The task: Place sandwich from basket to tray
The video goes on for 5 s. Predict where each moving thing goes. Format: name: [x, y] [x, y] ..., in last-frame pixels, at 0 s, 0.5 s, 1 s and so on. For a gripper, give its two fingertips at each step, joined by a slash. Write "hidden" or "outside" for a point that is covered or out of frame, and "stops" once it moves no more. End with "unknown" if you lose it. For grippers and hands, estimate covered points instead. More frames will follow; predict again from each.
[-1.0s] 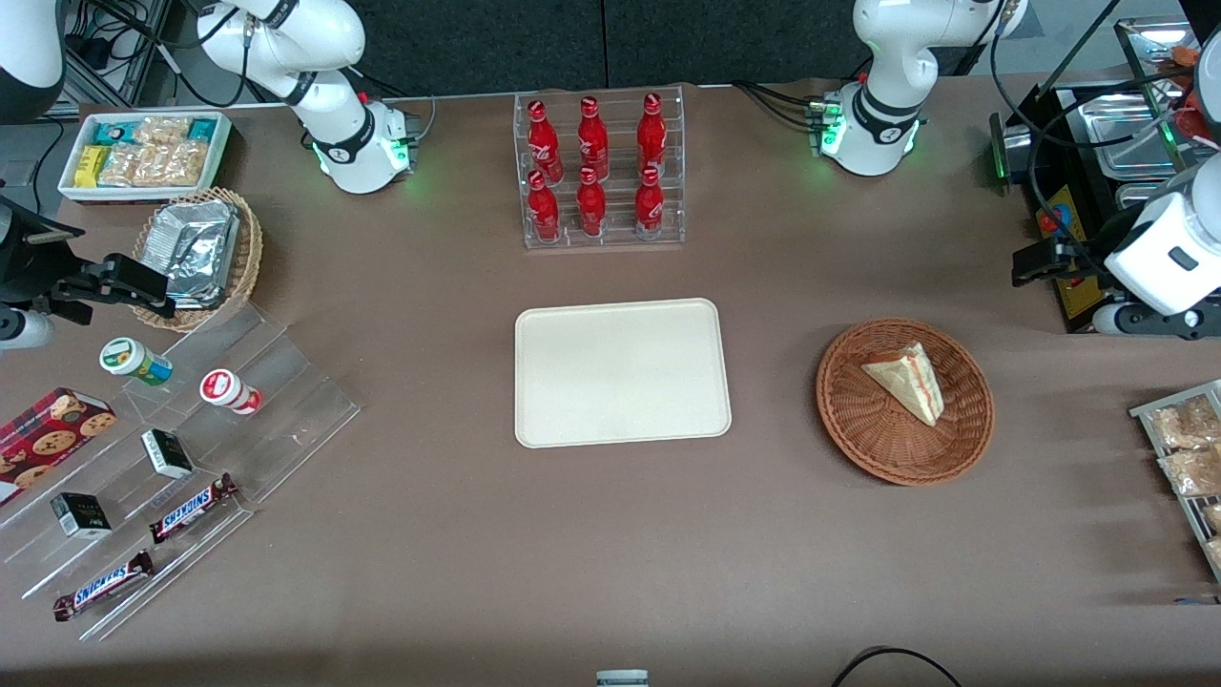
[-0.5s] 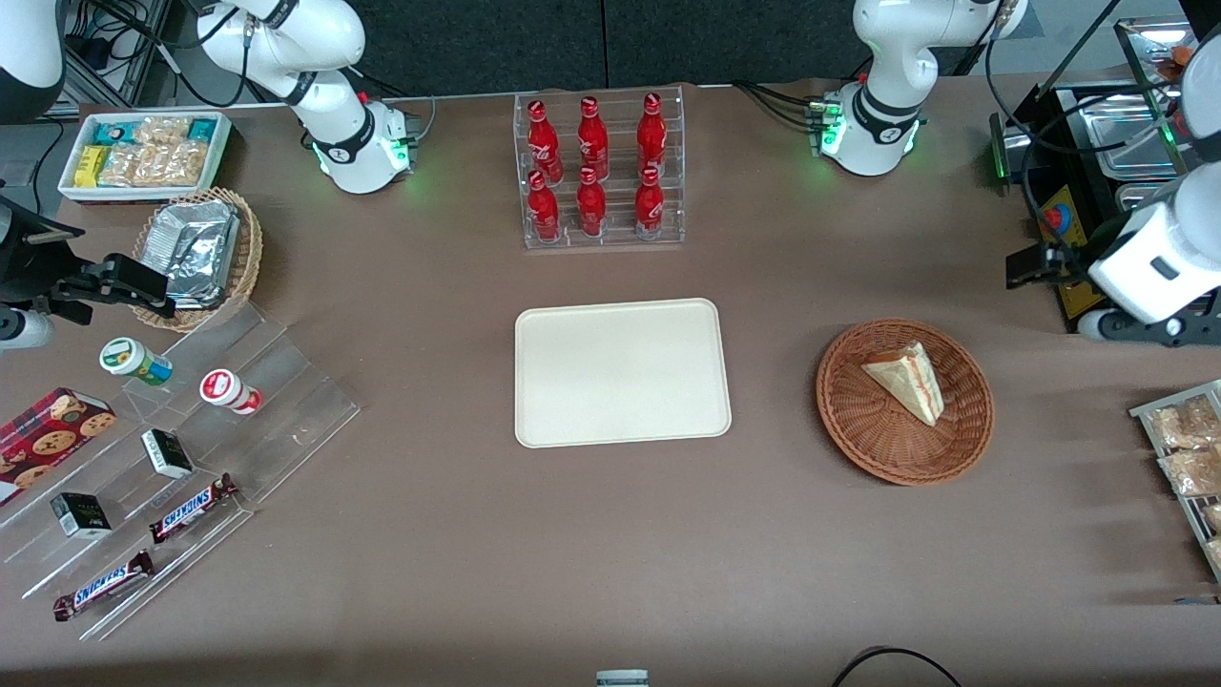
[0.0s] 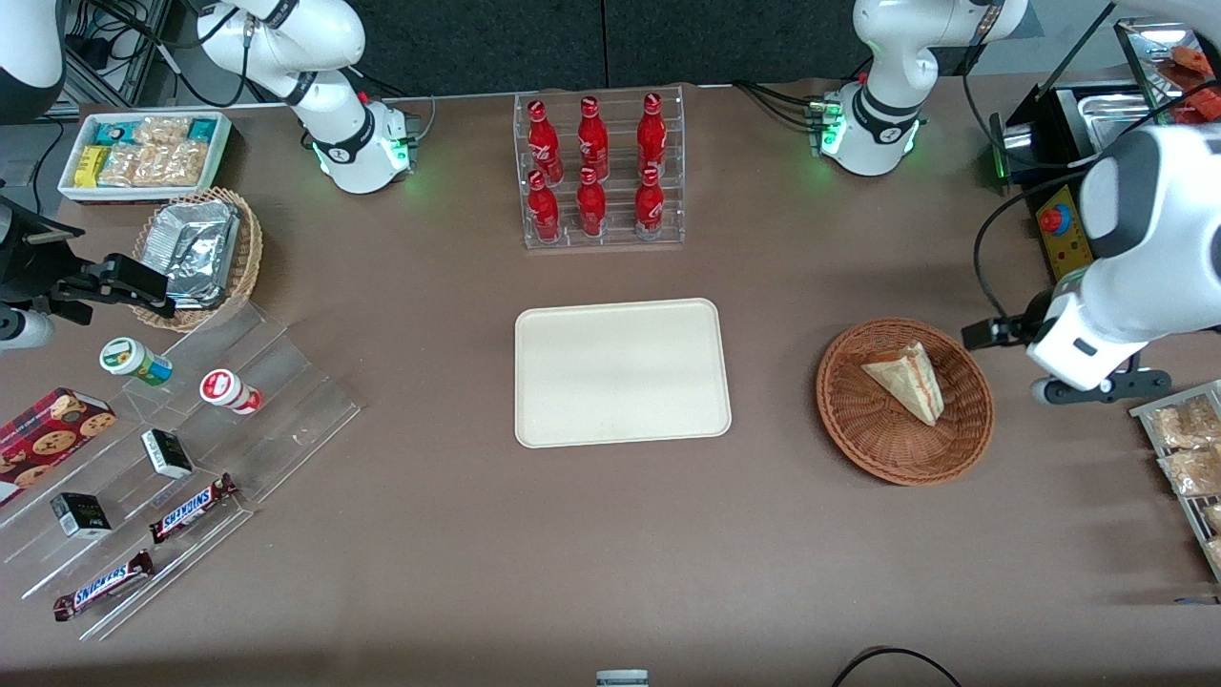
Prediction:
triangular sandwich: [908, 380] [908, 380] [908, 380] [908, 380] [908, 380] [913, 381] [928, 378] [853, 371] [753, 387] [703, 382] [653, 378]
gripper: [972, 343]/[1039, 335] [936, 382]/[986, 355] [905, 384]/[946, 353] [897, 382]/[934, 352] [891, 377]/[926, 348] [908, 373]/[919, 363] [929, 359]/[936, 353] [854, 343]/[862, 339] [741, 359]/[750, 356] [668, 364]/[676, 362] [640, 359]/[648, 358]

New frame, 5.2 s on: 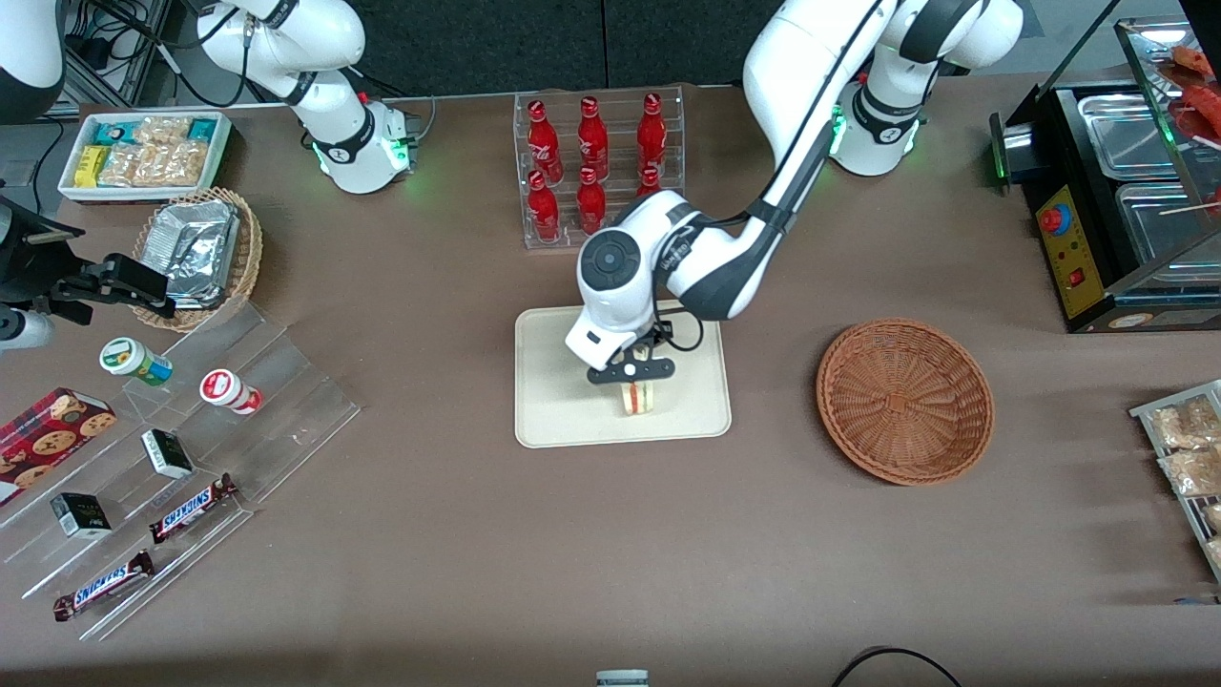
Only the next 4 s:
gripper: [630, 351]/[638, 350] [619, 346]/[627, 345] [615, 347]/[634, 345] [607, 354]/[658, 344] [681, 357]/[740, 334] [783, 341]/[851, 319] [918, 297]/[995, 289] [978, 262]/[1057, 264] [1009, 256]/[1089, 264]

